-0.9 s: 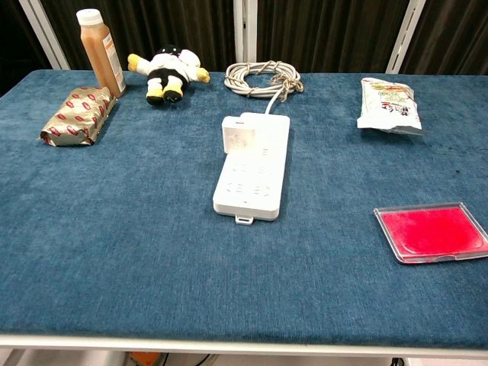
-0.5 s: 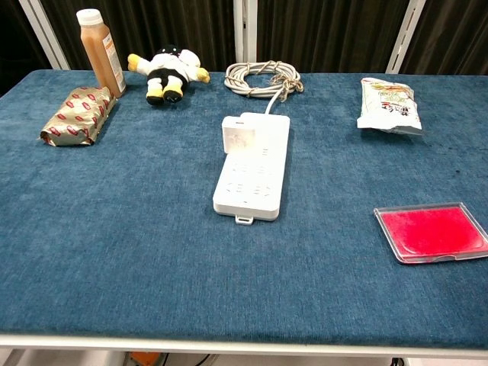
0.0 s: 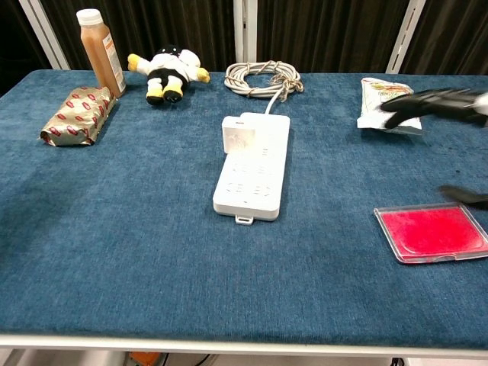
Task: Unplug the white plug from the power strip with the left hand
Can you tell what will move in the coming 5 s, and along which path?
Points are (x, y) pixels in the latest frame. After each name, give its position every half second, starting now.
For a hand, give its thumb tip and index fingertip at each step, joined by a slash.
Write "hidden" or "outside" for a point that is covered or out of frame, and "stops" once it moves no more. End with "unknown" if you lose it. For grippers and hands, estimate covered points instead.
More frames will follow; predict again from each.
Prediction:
white plug: (239, 135) (239, 135) (239, 135) (239, 136) (240, 136) (241, 136) (238, 135) (235, 134) (236, 133) (241, 127) (237, 109)
left robot hand: outside (151, 121)/(191, 66) (220, 136)/(251, 94) (237, 141)/(257, 112) (240, 144)/(252, 119) (244, 145)/(249, 120) (242, 143)/(244, 120) (239, 141)/(240, 119) (239, 139)/(240, 118) (243, 131)/(243, 111) (237, 110)/(235, 92)
right robot hand: (440, 189)/(385, 127) (295, 212)/(247, 173) (287, 223)/(249, 195) (286, 226)/(249, 196) (285, 225)/(249, 196) (284, 224)/(248, 196) stops

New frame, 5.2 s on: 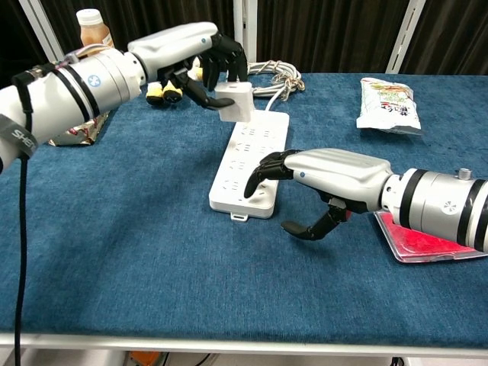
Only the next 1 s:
white plug: (235, 101) (185, 115) (175, 126)
left robot hand: (234, 101)/(232, 85) (181, 112)/(184, 96) (70, 77)/(69, 11)
right robot hand: (281, 223)/(246, 197) (294, 198)/(256, 166) (432, 102)/(395, 52)

